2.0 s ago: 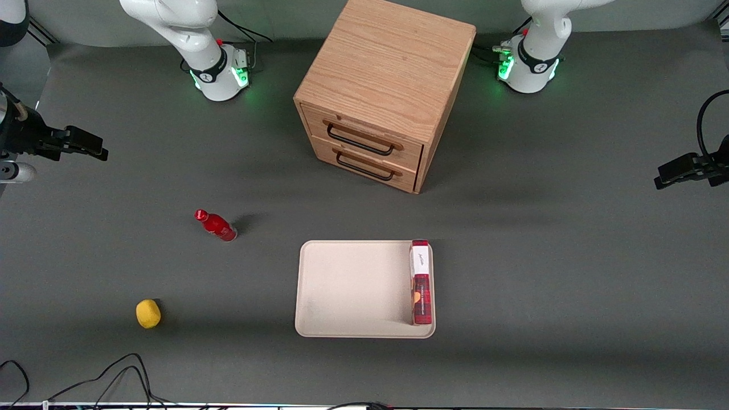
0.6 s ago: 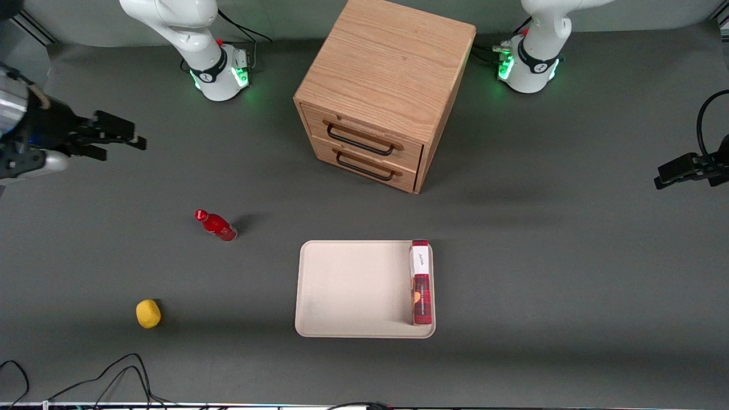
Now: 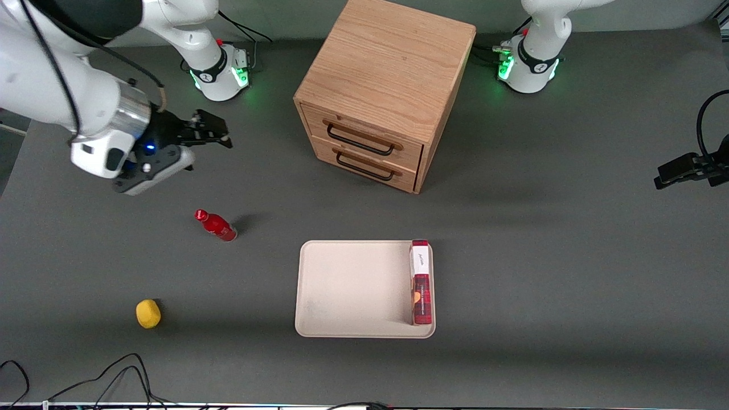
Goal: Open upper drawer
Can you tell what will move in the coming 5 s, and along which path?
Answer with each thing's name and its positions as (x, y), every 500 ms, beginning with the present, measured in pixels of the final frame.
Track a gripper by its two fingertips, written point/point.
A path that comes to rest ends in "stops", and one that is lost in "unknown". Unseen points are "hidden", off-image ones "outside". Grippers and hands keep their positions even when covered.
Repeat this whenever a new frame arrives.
wooden upper drawer with black handle: (380, 98) (380, 98) (380, 98) (380, 98) (380, 98) (380, 98) (380, 98) (380, 98) (378, 102) (374, 111) (370, 122)
gripper: (190, 165)/(227, 144) (260, 168)/(291, 137) (309, 163)/(332, 129) (330, 166)/(349, 133) (336, 170)/(354, 137) (342, 171)/(360, 139) (342, 173)/(359, 142) (343, 176)/(360, 145) (340, 180)/(358, 150) (335, 190)/(353, 159) (329, 205)/(347, 174)

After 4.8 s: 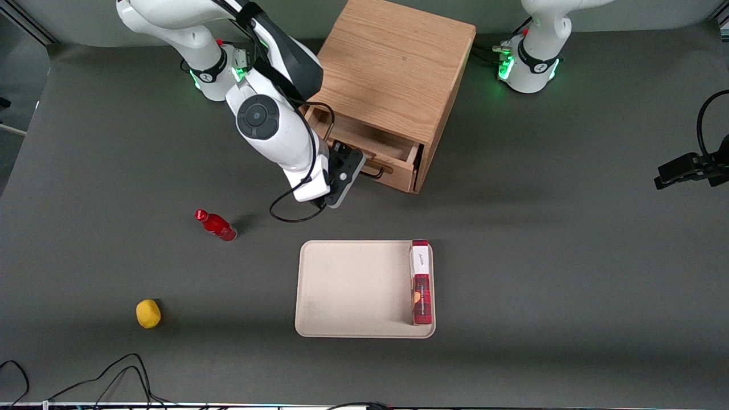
wooden upper drawer with black handle: (371, 118) (367, 129) (364, 135) (360, 142) (356, 152) (351, 162) (346, 173) (344, 179) stops
gripper: (333, 199)/(351, 168) (324, 211)/(343, 181) (320, 220)/(339, 189) (317, 230)/(337, 199) (311, 239)/(332, 208) (303, 249)/(324, 219) (298, 260)/(320, 230) (289, 266)/(313, 236) (286, 265)/(309, 233) (264, 249)/(290, 216) (209, 202)/(239, 170)

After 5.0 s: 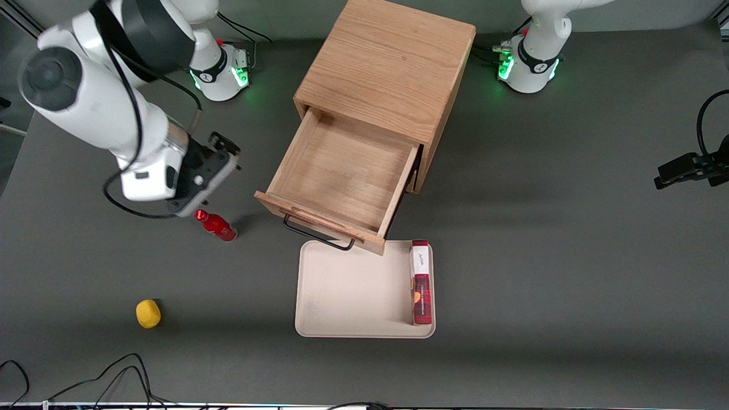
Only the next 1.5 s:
gripper: (204, 199)/(235, 168) (126, 165)/(166, 145) (89, 146)/(131, 139) (94, 163)/(133, 157)

